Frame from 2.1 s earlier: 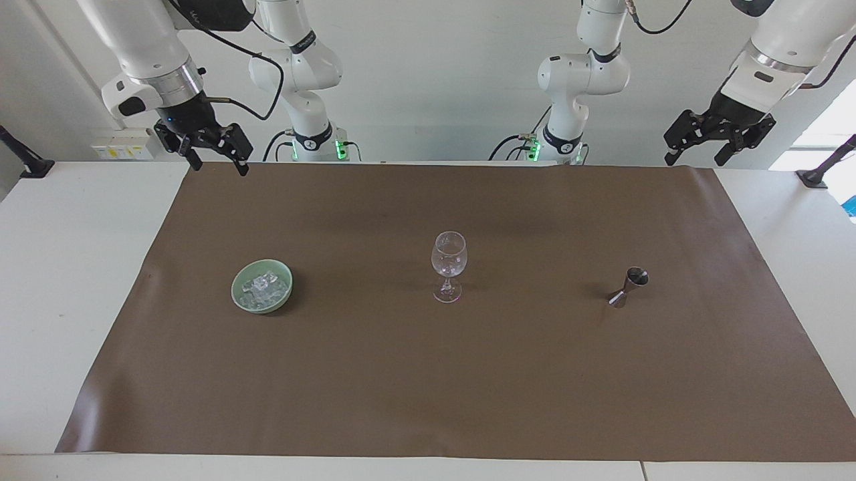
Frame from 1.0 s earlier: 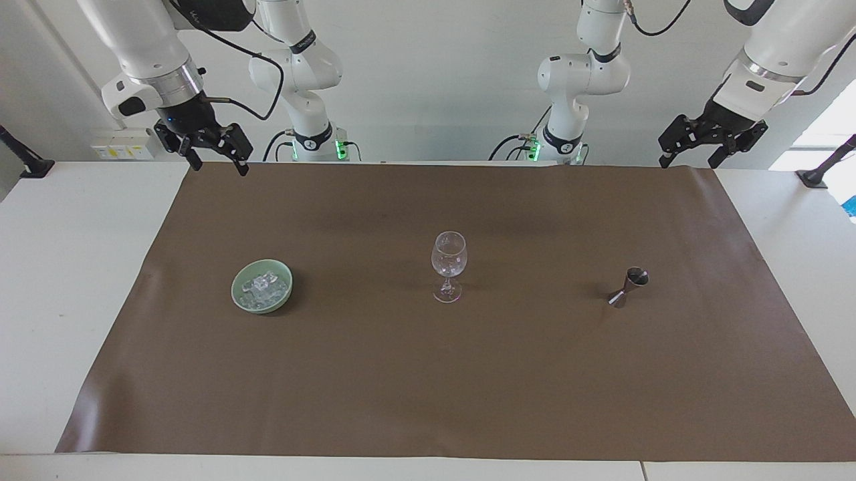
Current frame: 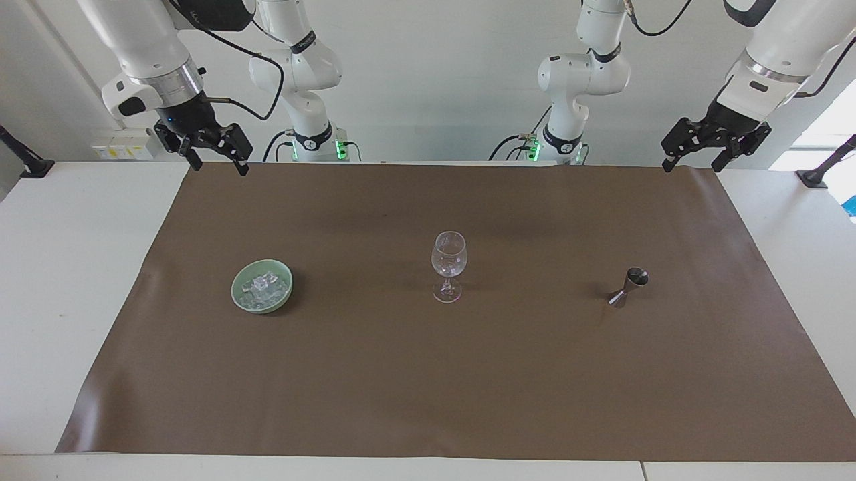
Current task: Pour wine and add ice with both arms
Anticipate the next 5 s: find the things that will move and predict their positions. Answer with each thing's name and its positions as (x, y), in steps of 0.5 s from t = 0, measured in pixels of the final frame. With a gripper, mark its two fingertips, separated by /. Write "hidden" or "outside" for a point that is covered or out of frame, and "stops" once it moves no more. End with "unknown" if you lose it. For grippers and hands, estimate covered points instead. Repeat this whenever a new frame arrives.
robot's left gripper: (670, 168)/(716, 167) (660, 168)/(706, 168) (660, 170)/(705, 170) (660, 172)/(706, 172) (660, 173)/(706, 174) (663, 198)/(709, 198) (661, 226)/(708, 225) (643, 241)/(683, 241) (643, 256)/(672, 248) (655, 270)/(671, 254) (669, 284)/(672, 258)

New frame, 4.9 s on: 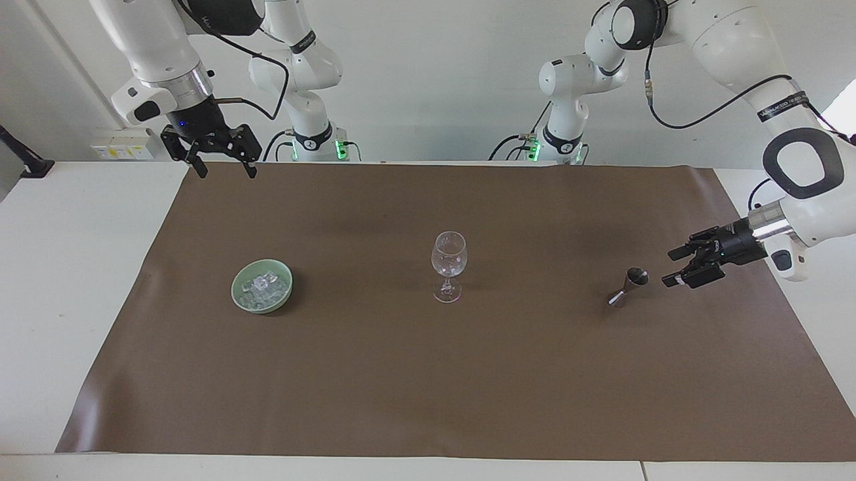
robot's left gripper: (667, 282)/(672, 258) (683, 293)/(678, 262) (685, 296)/(674, 264) (680, 298)/(664, 266) (670, 296)/(651, 264) (663, 292)/(642, 262) (657, 294)/(634, 264) (652, 293)/(628, 264) (651, 294)/(626, 267) (648, 300)/(623, 273) (650, 304)/(623, 276)

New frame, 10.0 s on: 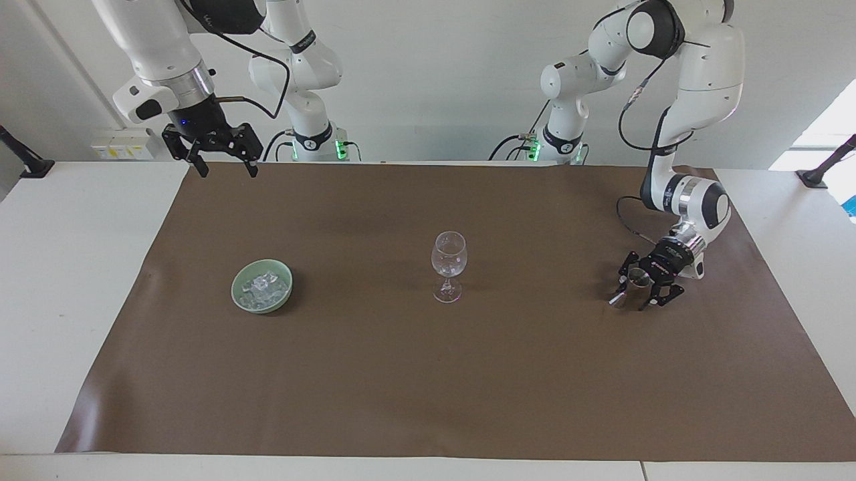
metal jigger: (627, 287) (629, 289) (635, 290) (642, 282) (629, 274) (607, 265) (587, 255) (558, 242) (520, 230) (489, 226) (485, 231)
robot's left gripper: (643, 309)/(622, 293) (640, 306)/(625, 295) (636, 301)/(628, 295) (645, 295)/(636, 289) (631, 288)/(623, 281) (604, 278)/(597, 271) (588, 269)/(581, 261) (556, 255)/(550, 247) (516, 243)/(511, 236) (485, 239)/(482, 232) (483, 242)/(481, 236)

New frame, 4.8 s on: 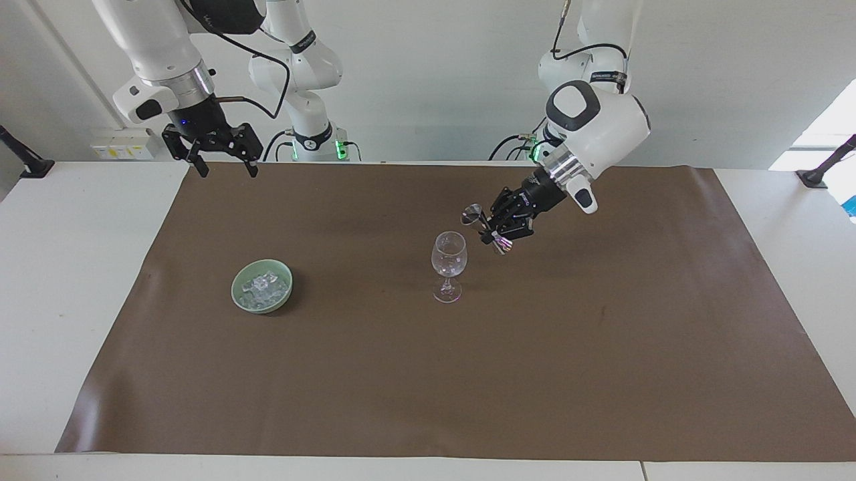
metal jigger: (487, 228) (483, 234) (483, 239) (485, 241) (485, 240) (483, 238) (478, 235) (478, 236) (485, 245) (494, 252) (517, 263)
robot's left gripper: (485, 241)/(482, 235) (482, 245)/(481, 239) (484, 250)/(483, 245) (485, 253)/(485, 247) (488, 252)/(488, 247) (482, 248)/(484, 243) (480, 244)/(482, 240) (480, 246)/(482, 242) (484, 256)/(486, 252) (493, 264)/(494, 259) (516, 275)/(516, 269)

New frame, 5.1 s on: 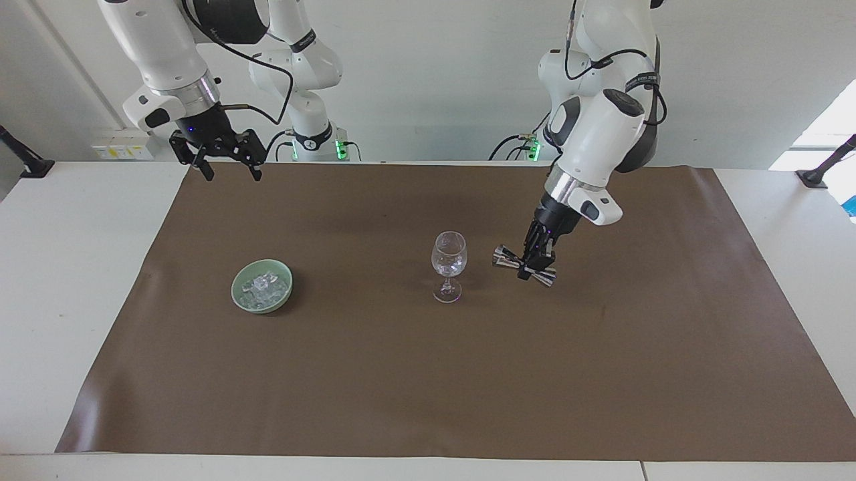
metal jigger: (524, 266) (556, 274) (581, 274) (599, 277) (614, 277) (622, 278) stops
clear ice cube: (261, 283) (261, 283) (261, 283) (261, 283) (261, 283) (261, 283) (261, 283) (261, 283) (262, 283) (255, 274) (274, 259)
robot's left gripper: (524, 278)/(523, 272) (556, 286)/(553, 279) (583, 290)/(577, 282) (602, 290)/(595, 283) (615, 292)/(607, 285) (622, 293)/(615, 286) (620, 294)/(612, 288) (623, 293)/(616, 286) (624, 294)/(617, 287) (621, 295)/(614, 289) (626, 299)/(609, 283)
robot's right gripper: (213, 179)/(257, 179) (218, 207)/(263, 203) (222, 235)/(266, 225) (228, 269)/(269, 255) (238, 283)/(276, 269) (248, 285)/(273, 275) (251, 287)/(271, 279) (252, 288)/(271, 281) (258, 287)/(267, 283) (250, 278)/(260, 275) (271, 262)/(281, 260)

